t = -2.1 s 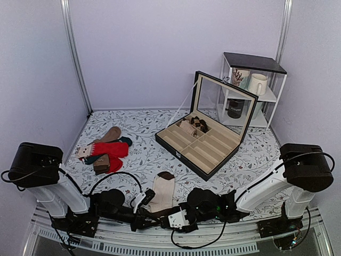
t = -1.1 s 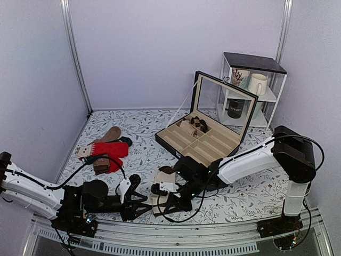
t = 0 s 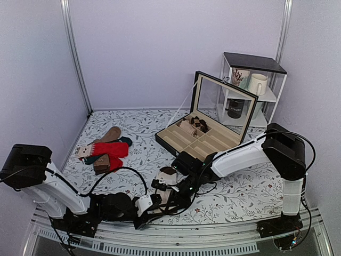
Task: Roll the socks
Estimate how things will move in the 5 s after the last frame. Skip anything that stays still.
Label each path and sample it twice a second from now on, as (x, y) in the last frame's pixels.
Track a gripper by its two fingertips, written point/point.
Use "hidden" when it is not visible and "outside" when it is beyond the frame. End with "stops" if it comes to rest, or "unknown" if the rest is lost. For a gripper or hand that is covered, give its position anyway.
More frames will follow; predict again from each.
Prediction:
robot's left gripper: (159, 210)/(162, 217) (160, 211)/(163, 219) (161, 215)/(161, 215) (162, 220)/(162, 220) (161, 220)/(162, 220) (161, 220)/(162, 220) (161, 221)/(162, 221) (162, 218)/(163, 220) (156, 207)/(159, 214) stops
robot's right gripper: (167, 212)/(167, 211) (167, 213)/(168, 212) (167, 213)/(168, 211) (177, 206)/(177, 196) (175, 225)/(172, 213) (173, 219)/(172, 208) (173, 220)/(172, 212) (171, 216)/(171, 214) (170, 213)/(170, 211) stops

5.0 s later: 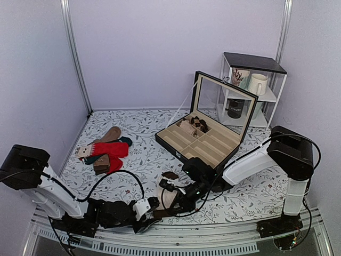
robot's left gripper: (156, 209)/(161, 219) (160, 215)/(160, 216) (165, 215)/(165, 215) (166, 216)/(166, 216) (165, 217)/(165, 217) (165, 217)/(165, 217) (165, 217)/(165, 217) (165, 217)/(165, 217) (152, 205)/(159, 214) (150, 202)/(155, 214) (159, 200)/(164, 213)
robot's right gripper: (170, 213)/(171, 212) (171, 213)/(171, 212) (178, 210)/(179, 203) (177, 221)/(175, 207) (177, 218)/(175, 207) (175, 217)/(174, 203) (175, 216)/(173, 203) (174, 215)/(173, 207) (173, 213)/(173, 210) stops

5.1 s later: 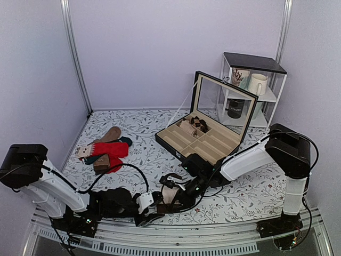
robot's left gripper: (160, 204)/(164, 216) (163, 210)/(164, 213) (165, 210)/(165, 211) (165, 211)/(166, 212) (167, 212)/(167, 213) (166, 213)/(166, 213) (158, 203)/(164, 213) (155, 200)/(161, 219) (167, 201)/(171, 217) (165, 205)/(168, 216) (167, 211)/(167, 211)
robot's right gripper: (171, 212)/(172, 210) (171, 212)/(172, 211) (173, 211)/(175, 206) (181, 206)/(181, 193) (176, 215)/(175, 202) (174, 212)/(174, 205) (173, 211)/(173, 208) stops

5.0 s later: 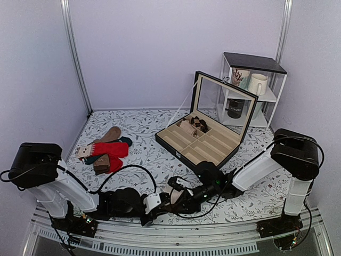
cream sock with brown trim: (174, 196) (177, 195) (179, 196) (178, 196) (178, 199) (179, 201) (179, 201) (182, 202) (184, 202) stops
robot's left gripper: (168, 211)/(168, 211) (172, 213)/(172, 214) (174, 214)/(174, 215) (172, 211)/(174, 215) (164, 198)/(169, 212) (168, 204)/(171, 219) (170, 213)/(171, 220) (174, 216)/(174, 217) (178, 215)/(179, 216) stops
robot's right gripper: (174, 213)/(175, 209) (186, 211)/(187, 199) (182, 215)/(182, 202) (180, 210)/(180, 207) (179, 212)/(179, 210) (178, 216)/(179, 215) (179, 216)/(179, 215) (181, 214)/(183, 209) (188, 214)/(190, 204) (186, 214)/(189, 204) (184, 217)/(186, 211)

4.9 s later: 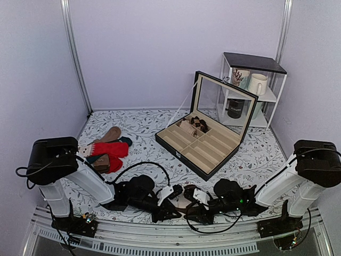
cream sock with brown trim: (185, 202) (184, 203) (183, 205) (184, 206) (185, 206) (189, 204) (189, 203) (179, 202) (177, 199) (180, 198) (181, 198)
robot's left gripper: (179, 216)/(179, 217) (173, 212)/(174, 216) (171, 202)/(173, 214) (175, 211)/(176, 222) (178, 217)/(178, 218) (184, 214)/(184, 215) (182, 213)/(182, 214) (174, 210)/(174, 211) stops
robot's right gripper: (185, 217)/(187, 209) (184, 216)/(185, 213) (183, 219)/(184, 217) (183, 219)/(184, 218) (183, 219)/(184, 218) (189, 210)/(195, 204) (198, 202)/(207, 197) (183, 191)/(183, 191) (177, 190)/(181, 188) (191, 195)/(196, 186) (188, 205)/(190, 192)

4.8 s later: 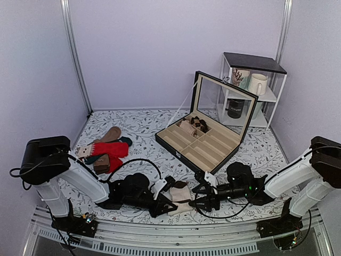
cream sock with brown trim: (181, 198) (181, 198) (181, 198) (181, 198) (182, 200) (182, 201) (183, 201) (185, 201) (190, 199) (194, 201) (197, 201)
robot's left gripper: (174, 208)/(175, 209) (174, 209)/(174, 209) (174, 208)/(175, 209) (175, 208)/(175, 208) (158, 196)/(164, 206) (168, 205)/(170, 218) (173, 207)/(175, 219) (177, 209)/(178, 214) (183, 210)/(184, 212) (188, 210)/(188, 211) (188, 210)/(188, 211)
robot's right gripper: (190, 203)/(192, 191) (185, 209)/(186, 196) (183, 210)/(184, 201) (183, 208)/(183, 205) (183, 210)/(184, 208) (183, 211)/(184, 210) (183, 211)/(184, 210) (184, 211)/(185, 210) (188, 209)/(190, 206) (196, 208)/(199, 198) (195, 211)/(200, 199)

